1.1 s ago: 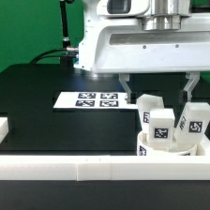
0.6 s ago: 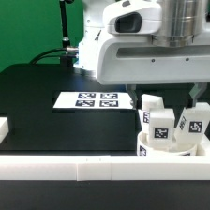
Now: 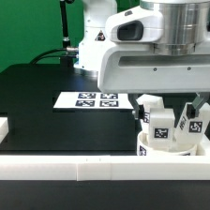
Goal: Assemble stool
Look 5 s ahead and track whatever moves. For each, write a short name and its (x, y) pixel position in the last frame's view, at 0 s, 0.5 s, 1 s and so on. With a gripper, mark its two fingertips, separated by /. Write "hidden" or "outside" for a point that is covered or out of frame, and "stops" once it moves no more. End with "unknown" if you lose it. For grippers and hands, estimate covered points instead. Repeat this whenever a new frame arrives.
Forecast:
white tagged stool leg: (161, 130) (164, 130) (168, 131) (180, 132) stops
white tagged stool leg: (151, 117) (151, 117) (149, 121) (147, 127) stops
white tagged stool leg: (192, 126) (192, 126) (189, 123) (176, 116) stops
gripper: (143, 118)/(186, 117) (152, 120)/(175, 120) (160, 120)/(182, 124) (178, 119)/(190, 126) (178, 116)/(186, 126) (172, 94)/(194, 105) (167, 99)/(206, 106) (174, 103)/outside (182, 110)/outside (180, 117)/(197, 108) (174, 126)/(182, 115)

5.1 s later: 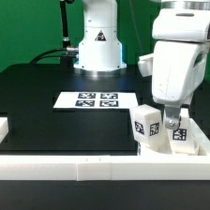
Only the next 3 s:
white tagged stool leg: (179, 132) (177, 132) (180, 132) (185, 131) (188, 131) (190, 132) (193, 132)
white tagged stool leg: (147, 127) (146, 126) (146, 126) (147, 127) (148, 128) (150, 128) (151, 129)
white tagged stool leg: (176, 116) (181, 117) (180, 117) (175, 117) (173, 116) (171, 116) (168, 116)
gripper: (174, 126)/(182, 115) (174, 122)/(181, 117) (171, 119)/(191, 118) (177, 118)/(200, 121) (184, 118)/(200, 123) (194, 118)/(198, 123) (202, 119)/(195, 124)

